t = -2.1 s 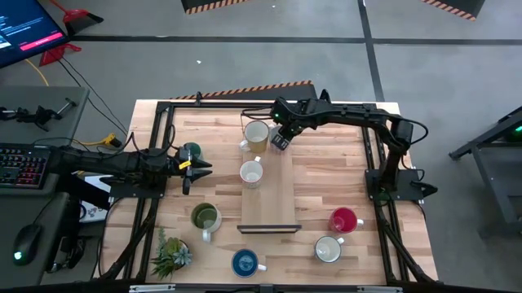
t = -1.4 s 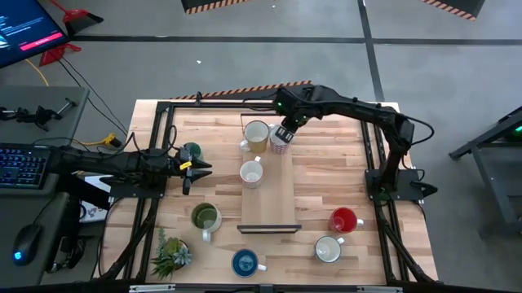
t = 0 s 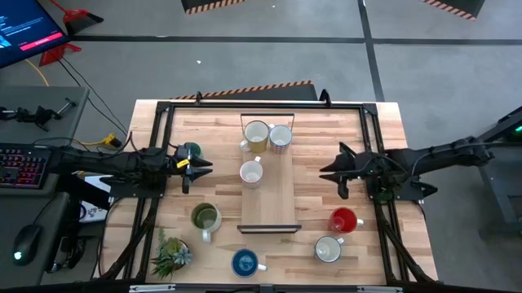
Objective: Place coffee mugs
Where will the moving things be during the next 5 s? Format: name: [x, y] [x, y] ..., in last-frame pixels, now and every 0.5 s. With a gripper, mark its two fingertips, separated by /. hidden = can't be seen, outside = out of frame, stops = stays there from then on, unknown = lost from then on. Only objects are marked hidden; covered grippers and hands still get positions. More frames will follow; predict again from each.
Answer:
robot's left gripper: [213, 165]/[213, 170] [213, 164]/[213, 169] [212, 161]/[212, 166] [187, 140]/[188, 145] [180, 151]/[183, 156] [186, 148]/[191, 154] [190, 155]/[195, 160] [194, 155]/[198, 160] [201, 159]/[204, 165] [201, 165]/[201, 165] [204, 164]/[204, 164]

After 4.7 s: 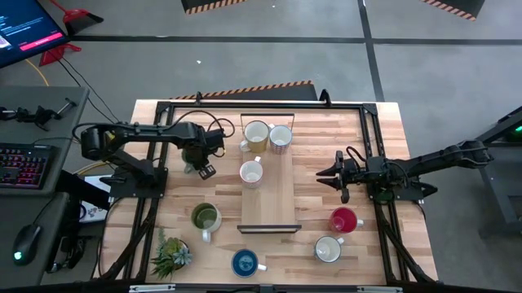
teal green mug: [192, 156] [199, 153] [213, 162] [221, 180] [232, 196] [243, 203] [249, 204] [251, 202] [251, 201] [251, 199] [250, 205]
robot's left gripper: [201, 167]/[201, 167] [207, 159]/[207, 159] [217, 168]/[217, 168] [226, 188]/[226, 188] [232, 202]/[232, 203] [242, 213]/[242, 213] [246, 216]/[246, 216] [250, 215]/[250, 215] [251, 213]/[251, 215] [256, 212]/[256, 215] [250, 210]/[250, 214]

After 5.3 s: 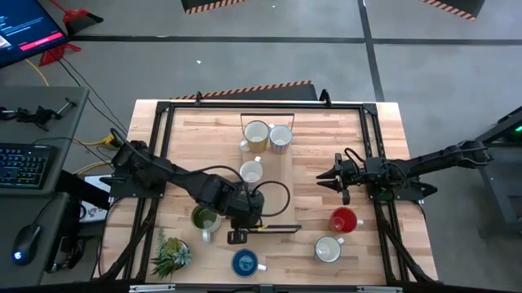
teal green mug: [249, 211] [252, 211] [252, 208] [252, 203] [252, 197] [251, 192] [251, 189] [251, 187] stops
pale pink mug with white interior: [251, 173] [251, 173] [251, 173] [251, 173] [251, 172] [251, 167] [251, 166] [251, 164] stops
robot's left gripper: [250, 215]/[250, 218] [252, 220]/[252, 222] [252, 220]/[252, 222] [251, 214]/[251, 215] [251, 211]/[251, 212] [250, 205]/[250, 206] [250, 203]/[250, 204] [251, 200]/[251, 201] [249, 196]/[249, 197] [248, 203]/[248, 205] [222, 202]/[222, 203]

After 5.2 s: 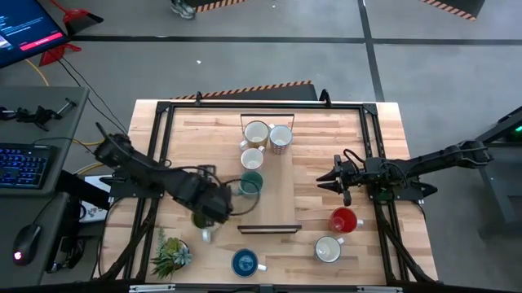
robot's left gripper: [214, 193]/[214, 194] [195, 173]/[196, 174] [201, 172]/[201, 173] [219, 175]/[219, 176] stops
robot's right gripper: [317, 185]/[316, 181] [317, 183]/[316, 178] [316, 176]/[316, 172] [317, 170]/[317, 166] [329, 176]/[329, 172] [342, 194]/[343, 191] [344, 205]/[345, 202] [345, 211]/[347, 207] [345, 211]/[347, 207] [339, 216]/[340, 212] [335, 212]/[336, 208]

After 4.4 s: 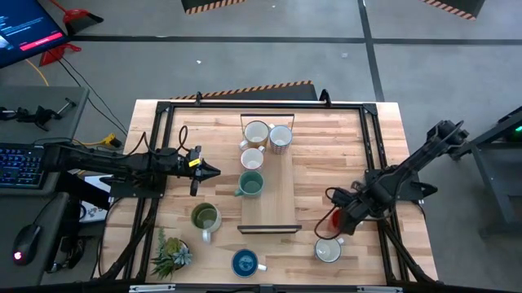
red mug: [343, 220] [341, 220] [333, 214] [321, 199] [311, 180] [296, 170] [287, 166] [284, 163] stops
robot's right gripper: [341, 215]/[342, 210] [335, 212]/[336, 208] [331, 204]/[331, 204] [328, 190]/[328, 190] [316, 163]/[316, 163] [295, 158]/[295, 158] [288, 156]/[288, 156] [284, 153]/[284, 153] [284, 156]/[284, 155] [283, 155]/[283, 153] [283, 153]/[284, 149]

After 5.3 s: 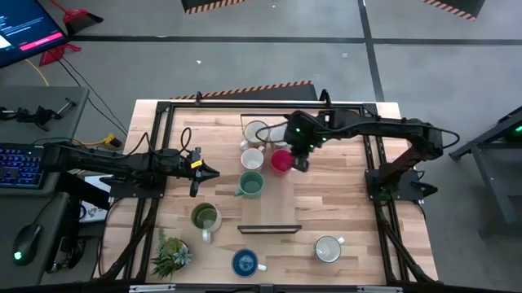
robot's left gripper: [220, 174]/[220, 175] [220, 173]/[220, 174] [220, 173]/[220, 174] [221, 173]/[221, 174] [222, 174]/[221, 175] [222, 172]/[222, 174] [207, 163]/[207, 164] [192, 181]/[192, 183] [192, 187]/[193, 191] [194, 189]/[195, 193] [201, 201]/[202, 205]
robot's right gripper: [289, 155]/[290, 152] [312, 196]/[312, 192] [320, 220]/[319, 215] [303, 208]/[303, 204] [308, 178]/[309, 174] [316, 190]/[314, 186] [314, 182]/[313, 178] stops

